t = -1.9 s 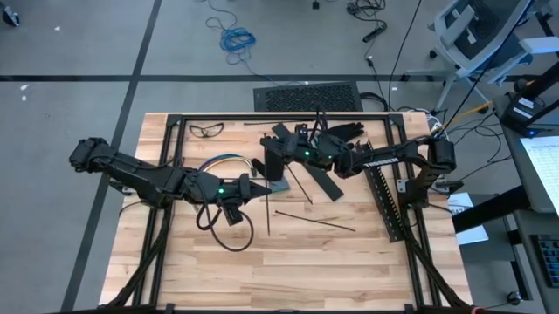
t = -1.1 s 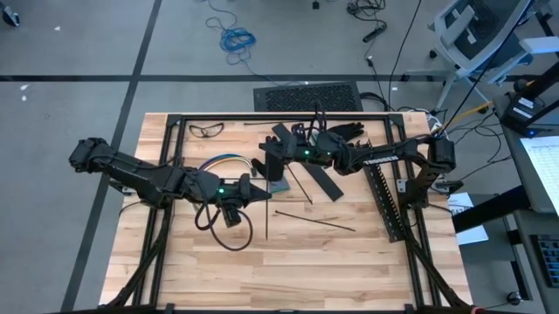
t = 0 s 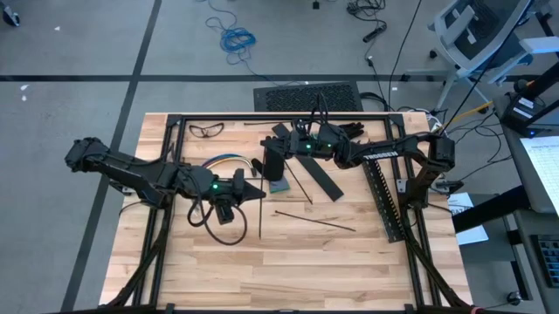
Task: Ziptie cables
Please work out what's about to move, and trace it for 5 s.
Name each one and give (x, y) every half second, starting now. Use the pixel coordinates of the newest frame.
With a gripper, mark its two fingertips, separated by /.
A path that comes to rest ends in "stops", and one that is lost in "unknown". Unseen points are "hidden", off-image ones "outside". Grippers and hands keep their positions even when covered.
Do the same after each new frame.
black zip tie: (261, 187) (263, 184) (263, 183) (265, 177) (280, 146) (299, 151) (298, 179) (272, 181) (267, 181) stops
robot's left gripper: (266, 195)/(266, 195) (267, 192)/(267, 192) (267, 191)/(267, 193) (267, 186)/(265, 198) (263, 189)/(265, 199) (270, 154)/(274, 159) (261, 174)/(264, 180) (257, 171)/(259, 180) (263, 187)/(263, 198) (264, 191)/(265, 200) (265, 194)/(265, 204)
robot's right gripper: (261, 141)/(261, 142) (261, 141)/(261, 141) (261, 142)/(261, 142) (261, 141)/(261, 141) (279, 114)/(279, 114) (303, 118)/(303, 118) (289, 152)/(289, 152) (264, 158)/(264, 158) (266, 152)/(266, 152) (266, 154)/(266, 154) (266, 156)/(266, 156)

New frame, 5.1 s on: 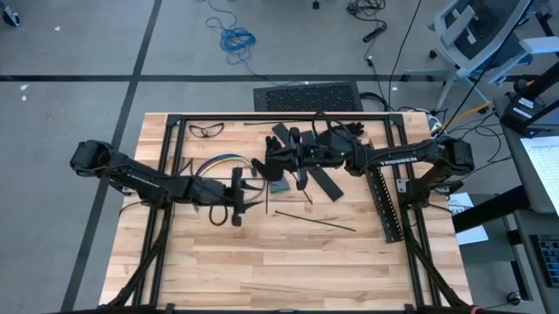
robot's left gripper: (262, 191)/(262, 201) (268, 189)/(265, 194) (264, 190)/(262, 194) (265, 194)/(263, 198) (268, 203)/(266, 208) (270, 198)/(267, 202) (268, 193)/(266, 197) (270, 199)/(267, 202) (272, 203)/(270, 207) (271, 213)/(268, 219) (271, 213)/(271, 213)
robot's right gripper: (266, 158)/(266, 158) (268, 140)/(268, 140) stops

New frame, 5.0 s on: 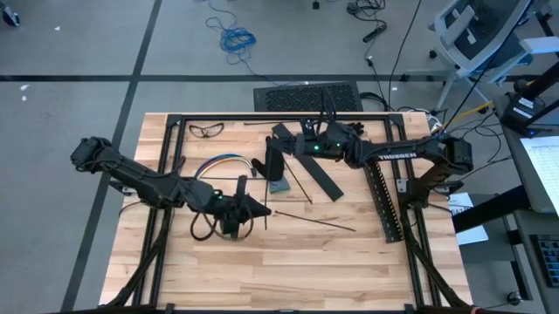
black zip tie: (266, 184) (270, 174) (270, 166) (271, 163) (272, 164) (271, 162) stops
robot's left gripper: (271, 213)/(271, 213) (275, 192)/(275, 192) (275, 179)/(275, 179) (276, 173)/(276, 173) (277, 173)/(277, 173) (276, 172)/(276, 172) (275, 166)/(275, 166) (277, 176)/(277, 176) (277, 171)/(277, 171) (277, 167)/(277, 167) (277, 164)/(277, 164)
robot's right gripper: (268, 140)/(268, 140) (268, 152)/(268, 152) (269, 146)/(269, 146) (268, 151)/(268, 151) (269, 148)/(269, 148) (270, 143)/(270, 143) (270, 144)/(270, 144) (271, 143)/(271, 143) (270, 146)/(270, 146) stops

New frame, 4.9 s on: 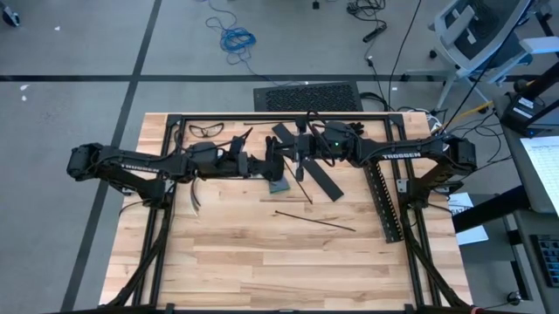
robot's left gripper: (277, 164)/(277, 164) (276, 156)/(276, 156) (276, 155)/(276, 155) (276, 157)/(276, 156) (277, 161)/(276, 159) (275, 160)/(275, 159) (256, 141)/(257, 142) (269, 145)/(267, 144) (270, 151)/(268, 150) stops
robot's right gripper: (270, 148)/(270, 148) (270, 150)/(270, 150) (269, 153)/(269, 153) (269, 153)/(269, 153) (269, 153)/(269, 153) (269, 153)/(269, 153) (269, 153)/(269, 153) (268, 163)/(268, 163) stops

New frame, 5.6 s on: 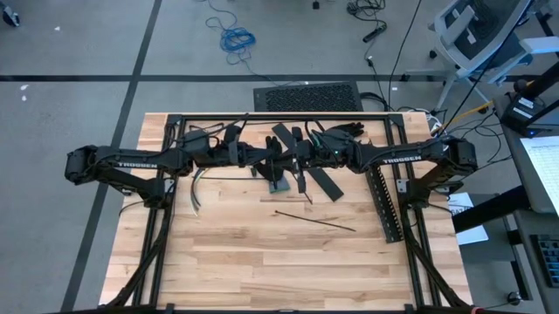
black zip tie: (273, 167) (273, 167) (273, 164) (272, 160) (268, 154) (268, 155) (269, 157) (270, 159) (250, 202) (247, 210) (247, 210)
robot's left gripper: (274, 153)/(272, 152) (273, 152)/(273, 152) (273, 148)/(273, 148) (266, 133)/(266, 133) (257, 122)/(257, 122) (256, 120)/(256, 120) (248, 116)/(248, 116) (249, 117)/(248, 118) (246, 123)/(238, 125) (243, 150)/(246, 158) (248, 165)/(254, 170)
robot's right gripper: (269, 161)/(269, 161) (269, 161)/(269, 161) (269, 162)/(269, 162) (271, 165)/(271, 165) (271, 165)/(271, 165) (273, 167)/(273, 167) (274, 168)/(274, 168) (272, 164)/(272, 163) (287, 185)/(289, 177) (315, 212)/(318, 203) (326, 216)/(329, 207)

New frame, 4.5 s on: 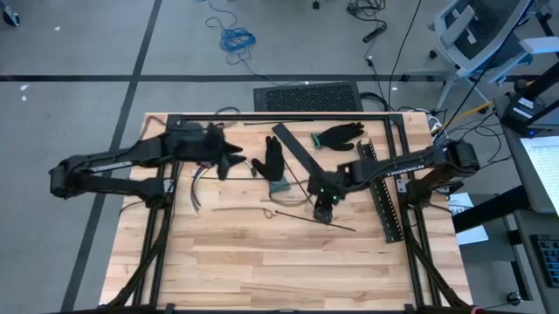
robot's left gripper: (243, 150)/(246, 158) (248, 165)/(254, 170) (256, 147)/(253, 158) (256, 169)/(248, 176) (255, 168)/(248, 175) (255, 170)/(250, 174) (262, 170)/(262, 170) (252, 170)/(252, 170) (261, 170)/(258, 177) (263, 185)/(255, 193) (265, 184)/(257, 191)
robot's right gripper: (315, 212)/(318, 203) (326, 216)/(329, 207) (330, 214)/(331, 204) (323, 215)/(325, 205) (315, 216)/(317, 207) (314, 217)/(317, 208) (312, 217)/(315, 208) (312, 210)/(315, 201) stops

